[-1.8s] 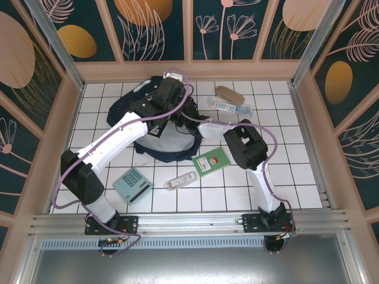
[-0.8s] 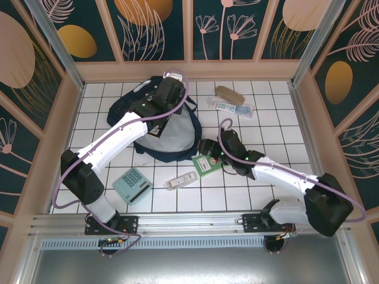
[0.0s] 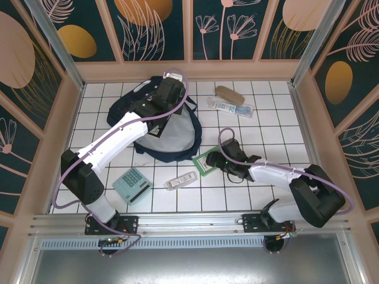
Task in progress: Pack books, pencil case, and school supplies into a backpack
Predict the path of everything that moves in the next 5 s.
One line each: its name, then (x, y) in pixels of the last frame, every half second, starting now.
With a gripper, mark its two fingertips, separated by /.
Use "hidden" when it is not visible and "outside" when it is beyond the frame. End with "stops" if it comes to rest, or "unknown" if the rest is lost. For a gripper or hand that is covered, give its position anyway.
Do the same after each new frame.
small green notebook: (211, 160) (207, 153) (209, 152) (212, 150) (215, 149) (216, 148) (218, 147) stops
right gripper: (207, 163)/(208, 157) (200, 146)/(203, 140) (201, 152)/(206, 147) (202, 158)/(210, 153) (203, 164)/(213, 160) (204, 161)/(217, 158) (205, 158)/(220, 156) (206, 156)/(223, 155) stops

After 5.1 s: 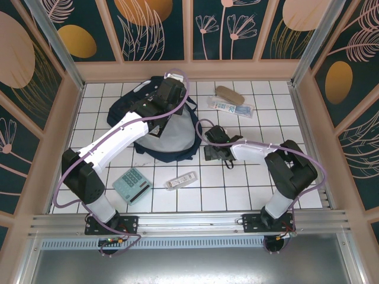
small green notebook: (219, 144) (217, 144) (209, 140) (191, 130) (174, 121) (174, 121) (174, 121) (174, 124) (174, 125) (173, 121) (173, 120)
left gripper: (175, 103)/(172, 102) (175, 103)/(172, 102) (175, 102)/(172, 100) (175, 98)/(171, 97) stops
right gripper: (208, 157)/(224, 154) (207, 157)/(223, 153) (200, 153)/(216, 149) (183, 144)/(198, 139) (167, 134)/(181, 127) (166, 130)/(179, 124) (167, 128)/(178, 123) (170, 131)/(176, 124) (168, 131)/(172, 122) (165, 127)/(169, 118) (165, 125)/(169, 115)

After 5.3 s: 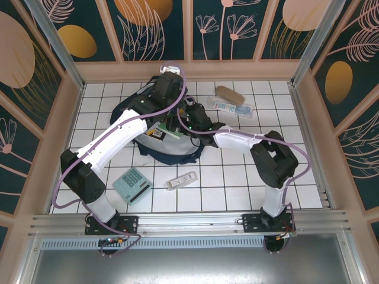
small green notebook: (174, 124) (175, 126) (175, 125) (175, 123) (176, 119) (177, 116) (177, 115) (177, 115) (177, 115) (177, 115) (178, 118)
teal calculator: (132, 186) (132, 186) (132, 186) (132, 186) (132, 186) (132, 186) (132, 186) (132, 186) (132, 186) (132, 186) (139, 176)
left gripper: (175, 97)/(171, 96) (176, 100)/(172, 99) (176, 100)/(172, 99) (176, 100)/(172, 99) (176, 100)/(172, 99) (176, 101)/(172, 99) (176, 101)/(172, 100) (176, 102)/(172, 101) (172, 106)/(169, 105) (170, 107)/(166, 106) (169, 107)/(166, 106)
right gripper: (166, 128)/(170, 117) (174, 134)/(176, 123) (160, 143)/(163, 132) (159, 147)/(161, 136) (165, 147)/(166, 137) (171, 147)/(172, 137) (162, 167)/(161, 158) (153, 182)/(152, 174) (148, 187)/(148, 179) (145, 188)/(146, 183) (152, 178)/(154, 174)

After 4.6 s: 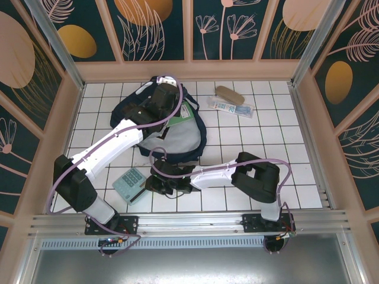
small green notebook: (177, 115) (178, 119) (179, 122) (177, 124) stops
teal calculator: (132, 186) (141, 173) (149, 161) (177, 143) (176, 135) (172, 139) (170, 144) (174, 143) stops
right gripper: (144, 188)/(146, 184) (154, 176)/(156, 172) (164, 163)/(166, 160) (192, 146)/(194, 143) (191, 136)/(193, 133) (188, 135)/(191, 129) (191, 133)/(195, 125) (207, 124)/(210, 115) (224, 104)/(227, 96) (229, 93)/(232, 85) (224, 92)/(229, 85)

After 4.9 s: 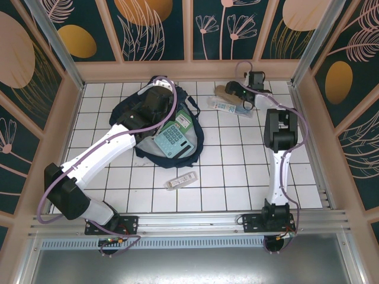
brown oblong case: (229, 95) (227, 94) (225, 92) (219, 92) (212, 92) (199, 101) (181, 117) (176, 117) (170, 116) stops
right gripper: (225, 92)/(229, 84) (222, 94)/(229, 89) (218, 96)/(229, 94) (214, 99)/(225, 97) (209, 103)/(219, 100) (197, 114)/(206, 110) (179, 130)/(188, 124) (174, 124)/(183, 118) (169, 119)/(177, 111) (174, 120)/(181, 109) (204, 125)/(208, 116)

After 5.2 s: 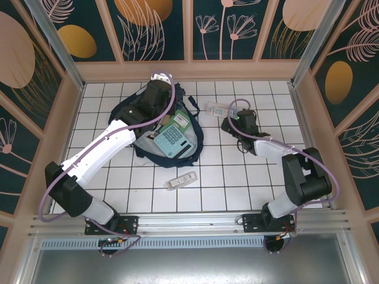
clear packet of blue pens: (229, 112) (229, 112) (229, 112) (224, 109) (223, 109) (221, 110) stops
right gripper: (222, 128)/(226, 120) (240, 118)/(243, 111) (238, 100)/(242, 93) (229, 115)/(233, 109) (227, 117)/(230, 110) (225, 118)/(227, 110) (222, 119)/(225, 111) (215, 115)/(219, 107) (208, 111)/(214, 104) (208, 113)/(218, 111) (209, 117)/(221, 117)

